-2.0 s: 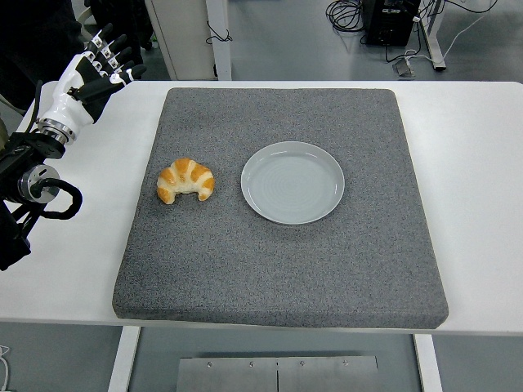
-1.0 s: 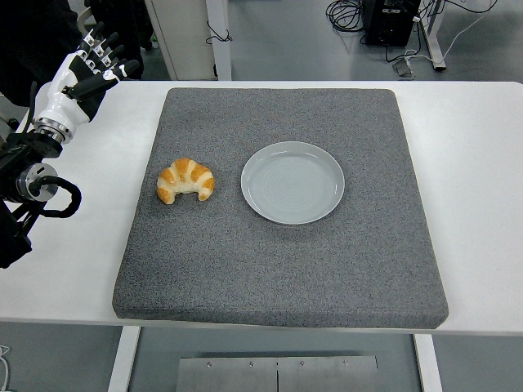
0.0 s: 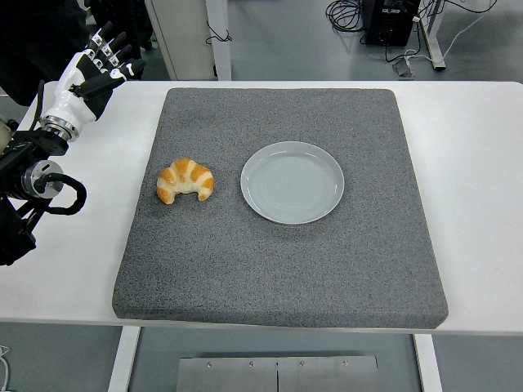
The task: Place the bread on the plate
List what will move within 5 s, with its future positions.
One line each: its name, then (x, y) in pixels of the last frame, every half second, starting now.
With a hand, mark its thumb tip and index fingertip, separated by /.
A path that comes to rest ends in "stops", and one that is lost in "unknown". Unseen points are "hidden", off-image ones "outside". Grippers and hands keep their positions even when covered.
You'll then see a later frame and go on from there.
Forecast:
golden croissant: (186, 179) (186, 179) (186, 179) (186, 179) (186, 179) (186, 179) (187, 177) (185, 174) (182, 165) (175, 136) (159, 83)
white and black robot hand: (145, 62)/(111, 23) (162, 74)/(142, 12) (164, 130)/(175, 56) (167, 168)/(192, 97) (179, 198)/(203, 130) (185, 200)/(205, 135) (191, 195)/(209, 140) (192, 189)/(206, 153) (191, 178)/(204, 150) (185, 149)/(198, 121) (169, 99)/(183, 68)

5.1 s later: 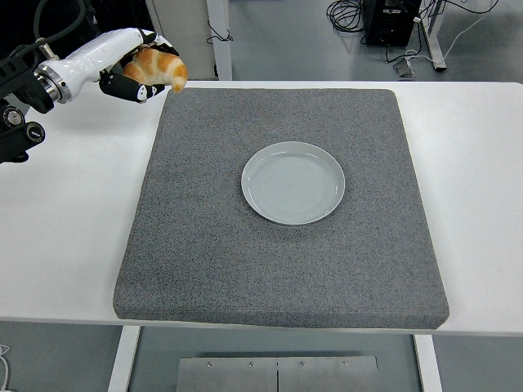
golden croissant: (155, 69) (211, 64) (282, 78) (289, 146) (294, 168) (292, 183) (290, 180) (290, 179) (291, 175) (293, 168) (289, 175)
white and black robot hand: (165, 87)/(179, 55) (220, 82)/(238, 51) (287, 96)/(312, 67) (293, 159)/(316, 134) (298, 181)/(321, 157) (297, 196)/(317, 173) (295, 194)/(315, 170) (294, 194)/(315, 162) (293, 193)/(317, 143) (294, 175)/(315, 119) (284, 132)/(292, 68)

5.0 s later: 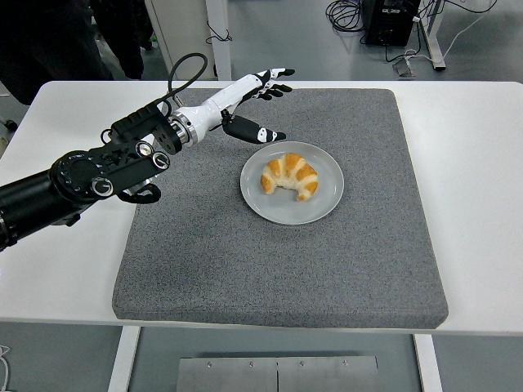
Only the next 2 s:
white and black robot hand: (286, 136)/(295, 71) (231, 52)/(224, 8) (137, 3)/(107, 0) (77, 6)/(39, 0) (72, 24)/(37, 3)

